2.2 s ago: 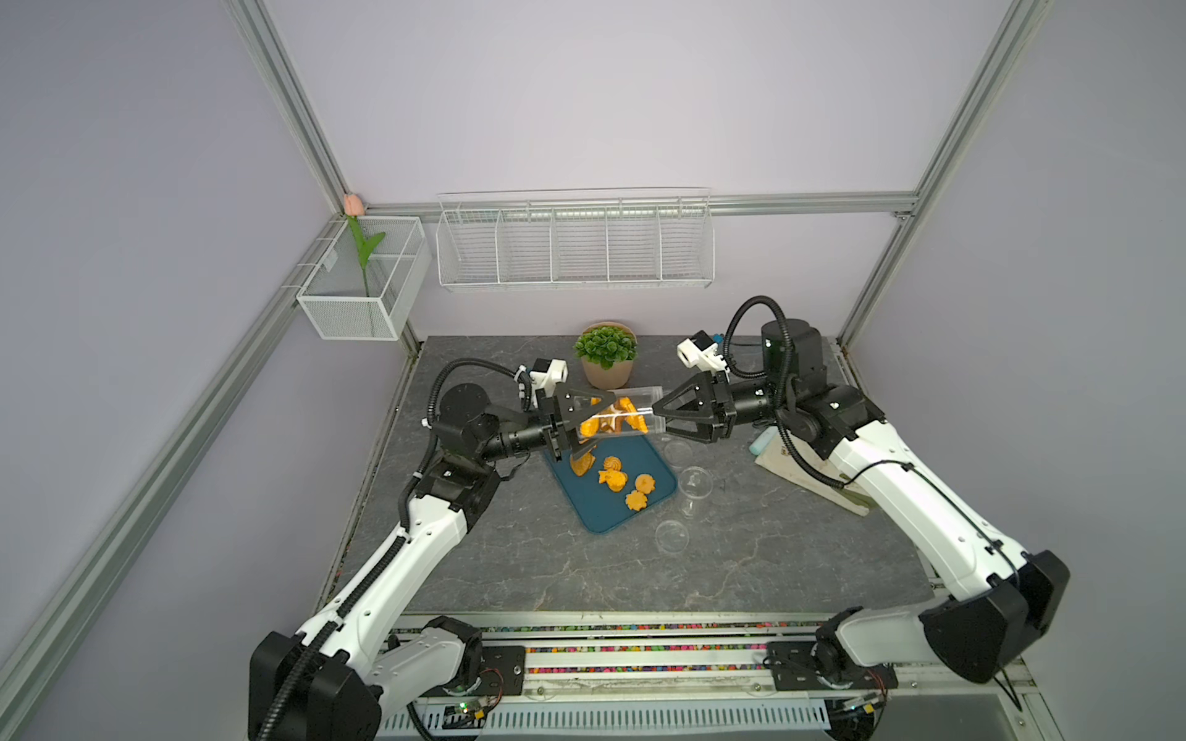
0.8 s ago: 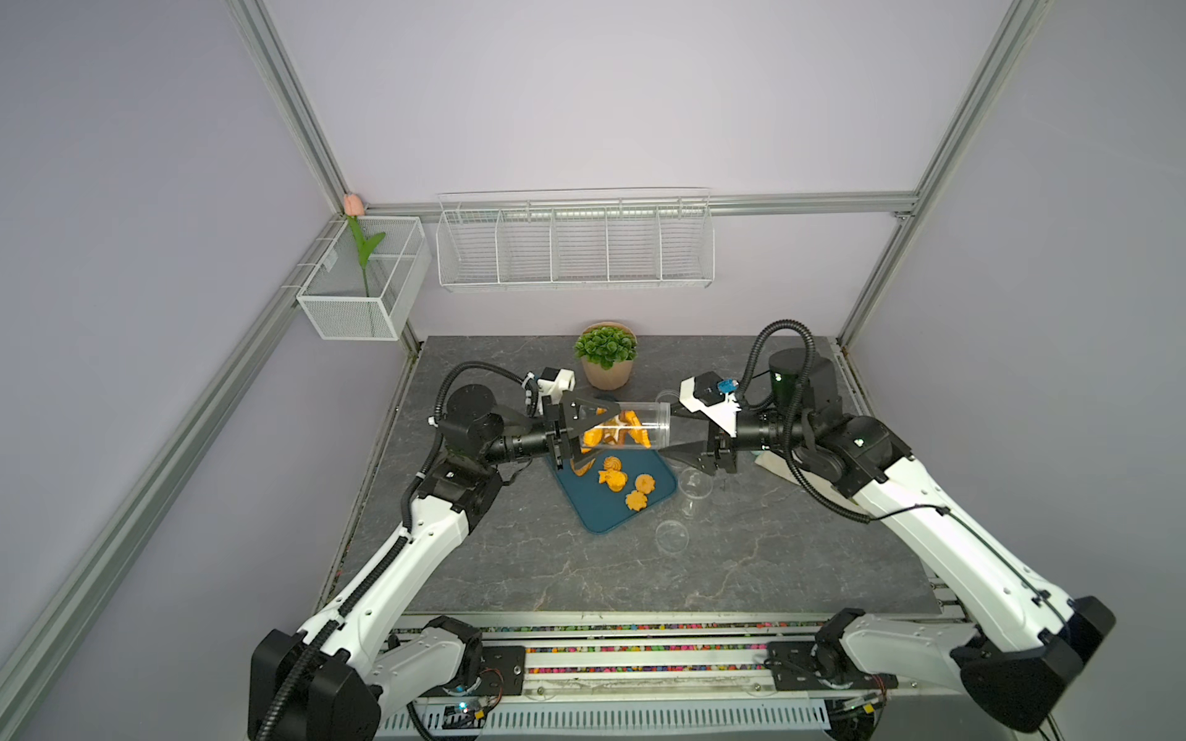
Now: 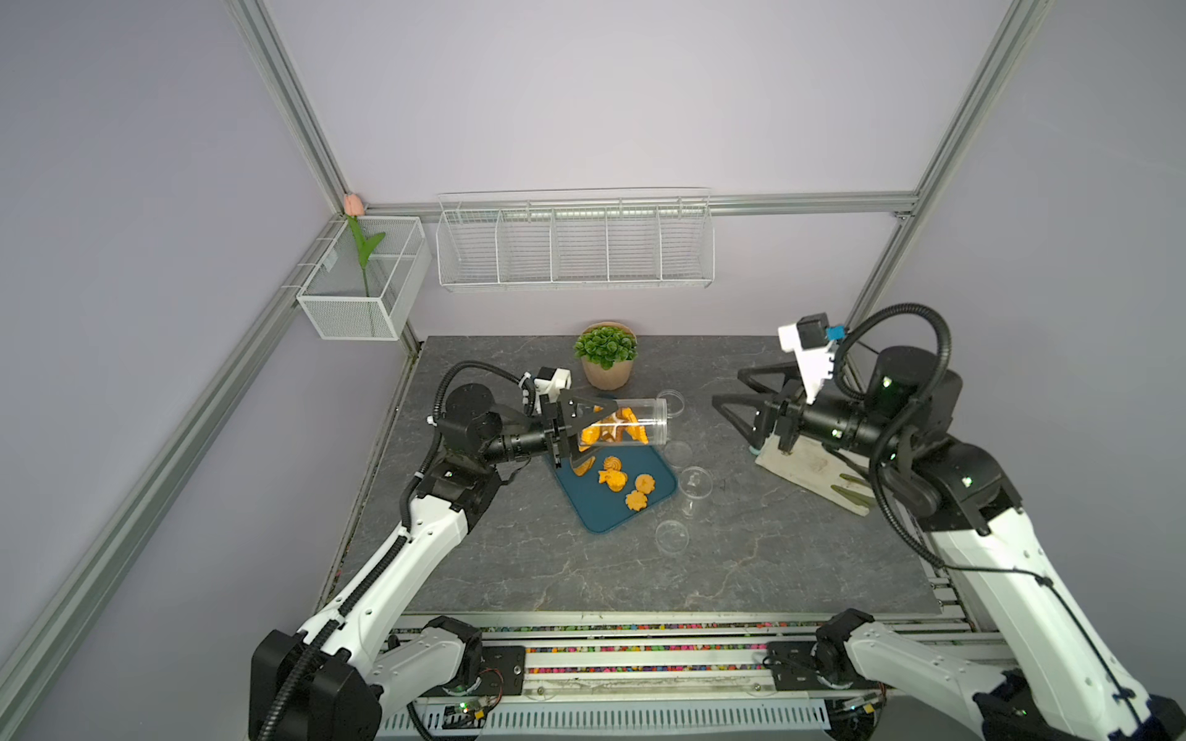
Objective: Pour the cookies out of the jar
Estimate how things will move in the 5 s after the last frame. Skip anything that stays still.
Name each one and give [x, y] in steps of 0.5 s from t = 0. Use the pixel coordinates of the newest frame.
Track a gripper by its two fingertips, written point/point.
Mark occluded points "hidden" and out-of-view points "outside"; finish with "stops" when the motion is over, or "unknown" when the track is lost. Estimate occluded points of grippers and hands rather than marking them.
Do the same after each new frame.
clear round jar lid: [662, 421] [662, 421] [661, 417] [660, 415] [660, 414] [660, 413] [661, 415] [666, 417] [673, 412] [679, 408] [706, 420]
robot's right gripper: [710, 399]/[735, 376] [669, 395]/[680, 416] [652, 396]/[660, 417] [649, 407]/[661, 428] [648, 404]/[653, 421] [648, 409]/[652, 426] [654, 412]/[656, 426] [658, 419]/[660, 427] [661, 430]/[663, 422] [667, 428]/[672, 402] [692, 441]/[702, 417]

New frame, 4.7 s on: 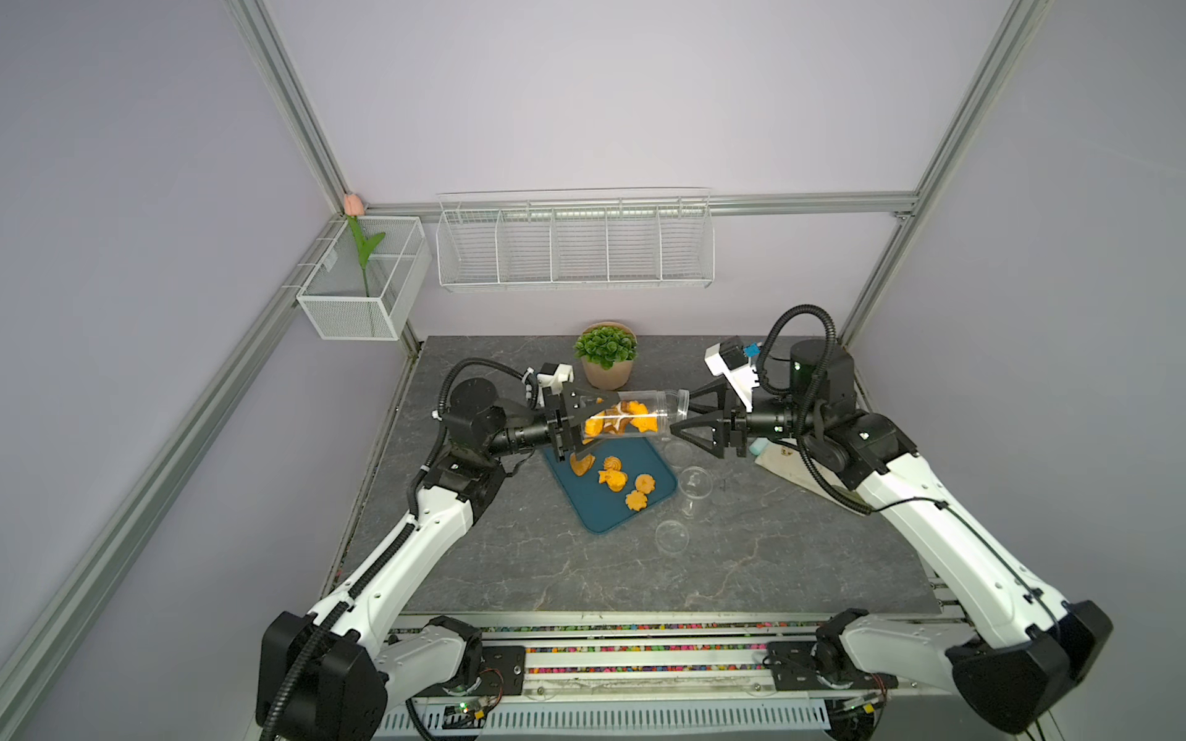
clear plastic jar: [625, 415] [625, 415] [623, 419] [622, 423] [621, 424] [619, 424] [613, 429] [608, 432] stops
clear round jar lid: [682, 406] [722, 445] [742, 509] [736, 543] [721, 555] [694, 565] [660, 573] [647, 578] stops
orange cookies: [619, 419] [619, 419] [619, 423] [618, 427] [617, 429] [616, 430] [609, 435] stops
robot's left gripper: [618, 427]/[616, 399] [617, 425]/[616, 398] [617, 429]/[616, 403] [615, 436]/[613, 410] [615, 437]/[613, 411] [613, 437]/[612, 411] [607, 440]/[605, 414] [602, 443]/[599, 417] stops
robot's right gripper: [671, 428]/[677, 403] [706, 465]/[719, 445] [734, 524]/[761, 528] [739, 555]/[767, 570] [716, 561]/[746, 575] [691, 577]/[723, 582] [641, 577]/[674, 572] [634, 582]/[668, 574] [657, 550]/[687, 539] [710, 481]/[743, 484] [707, 441]/[721, 448]

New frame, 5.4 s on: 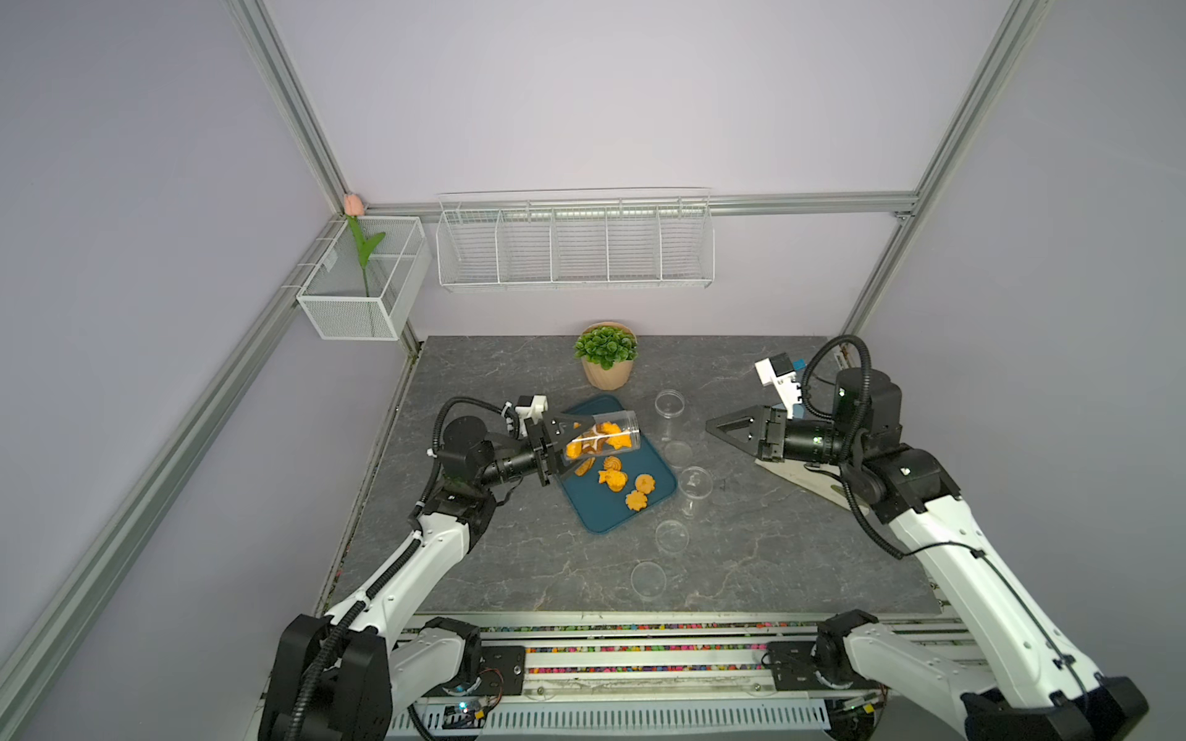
clear plastic jar: [600, 437] [588, 441] [575, 446] [573, 441] [573, 433] [570, 443] [572, 446] [575, 448] [579, 452] stops
orange cookies: [599, 441] [587, 446] [575, 451] [573, 445] [574, 437] [571, 448] [573, 452] [575, 454] stops
robot's left gripper: [594, 447]/[592, 422] [576, 447]/[573, 424] [565, 456]/[564, 434] [572, 449]/[570, 428] [571, 444]/[568, 422] [562, 450]/[566, 429] [562, 462]/[568, 440] [564, 465]/[570, 443] [570, 460]/[579, 439] stops
robot's right gripper: [705, 426]/[716, 432] [696, 441]/[709, 446] [688, 463]/[704, 467] [680, 458]/[702, 464] [669, 449]/[692, 453] [661, 442]/[684, 445] [666, 451]/[688, 454] [666, 456]/[689, 459] [669, 459]/[693, 462] [670, 462]/[694, 464] [676, 468]/[699, 469]

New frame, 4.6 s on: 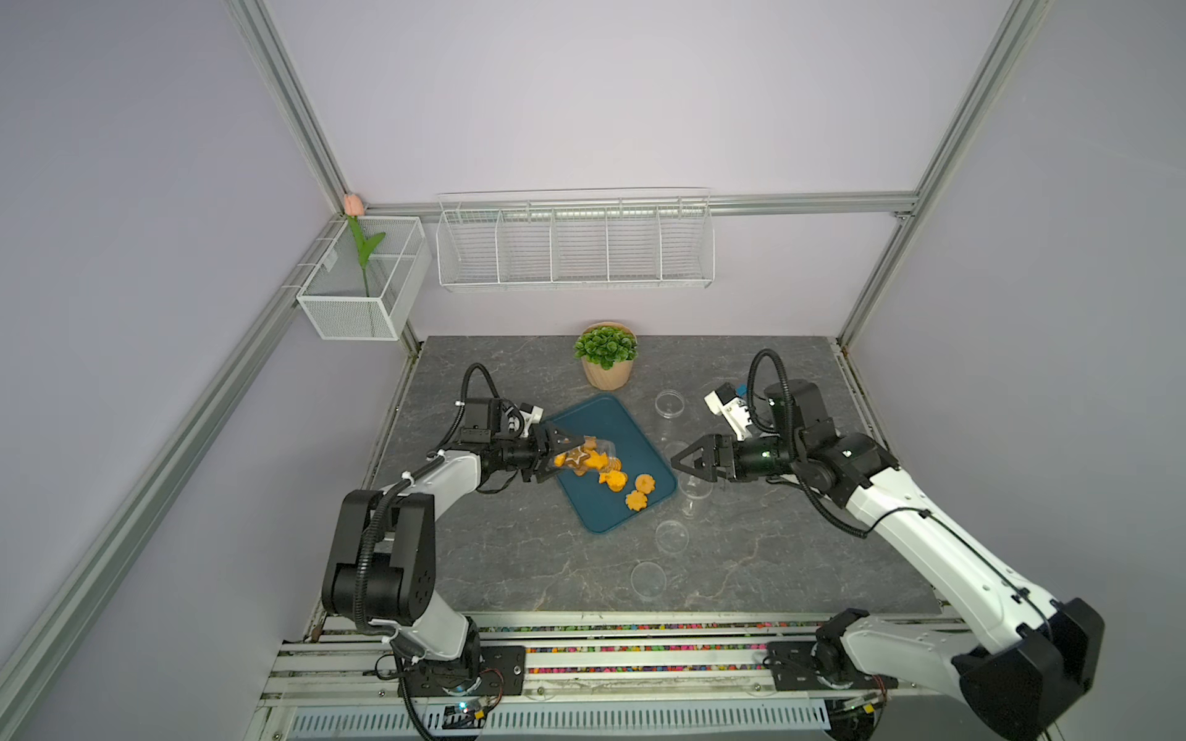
clear plastic jar: [584, 456] [583, 461] [580, 465] [576, 467] [566, 453] [555, 444] [545, 435] [540, 434] stops
orange cookies: [582, 458] [581, 461] [579, 464] [576, 465] [567, 456] [564, 448] stops
robot's left gripper: [572, 462]/[583, 442] [569, 466]/[582, 446] [565, 477]/[580, 457] [561, 473]/[576, 453] [550, 464]/[563, 442] [537, 439]/[549, 418] [529, 443]/[543, 423] [524, 444]/[539, 424] stops

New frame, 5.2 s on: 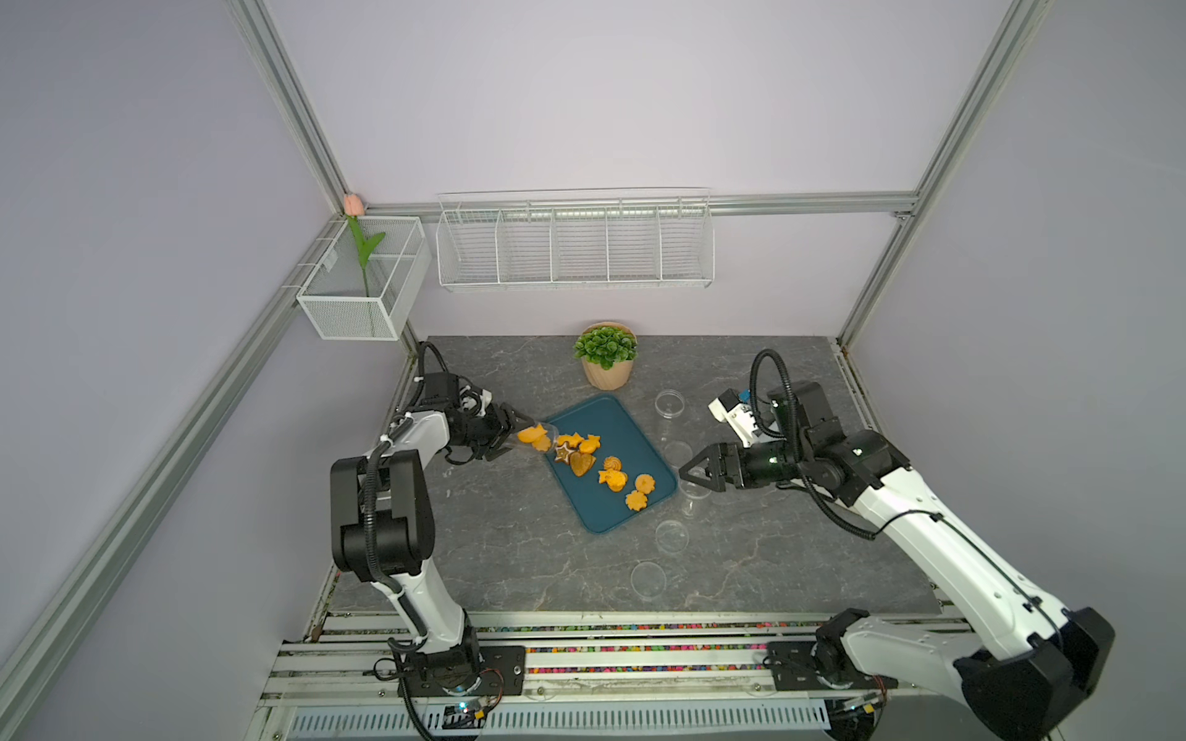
clear plastic jar: [532, 433] [535, 431] [537, 429] [539, 428] [539, 427] [537, 423] [535, 418] [534, 413] [534, 403] [535, 391] [548, 390]
robot's left gripper: [517, 443]/[533, 423] [517, 444]/[535, 425] [519, 430]/[539, 413] [523, 439]/[544, 423] [523, 440]/[544, 423] [520, 438]/[541, 421] [516, 428]/[538, 411] [516, 425]/[538, 408] [516, 414]/[537, 398] [516, 399]/[537, 382] [521, 399]/[539, 379]
robot's right gripper: [680, 474]/[706, 473] [684, 479]/[710, 477] [684, 478]/[710, 477] [683, 478]/[708, 477] [682, 478]/[708, 477] [679, 473]/[705, 473] [678, 473]/[704, 473] [681, 475]/[706, 474] [681, 476]/[707, 475] [675, 465]/[701, 465] [668, 449]/[694, 451]

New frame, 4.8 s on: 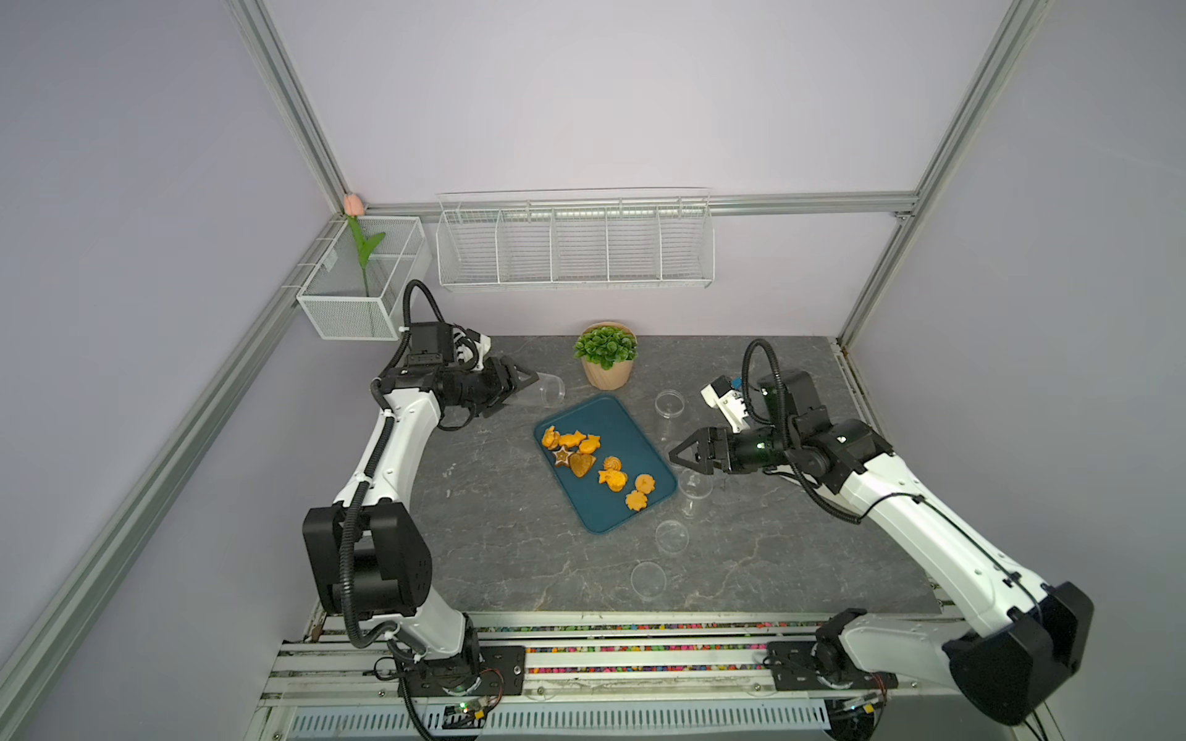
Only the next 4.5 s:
clear plastic jar: [536, 387] [561, 393] [582, 397] [592, 398] [602, 400] [616, 395] [630, 389] [638, 385] stops
robot's left gripper: [517, 396]/[537, 378] [541, 409]/[557, 388] [569, 404]/[583, 383] [583, 407]/[596, 386] [590, 409]/[602, 387] [607, 401]/[615, 378] [624, 399]/[630, 376] [633, 395]/[636, 372] [638, 393]/[640, 370] [642, 395]/[645, 372]
robot's right gripper: [670, 457]/[696, 458] [667, 443]/[694, 446] [668, 435]/[694, 437] [671, 427]/[698, 430] [676, 415]/[703, 419] [691, 395]/[716, 405] [692, 374]/[707, 390] [688, 370]/[696, 388] [678, 369]/[683, 387] [663, 374]/[665, 394]

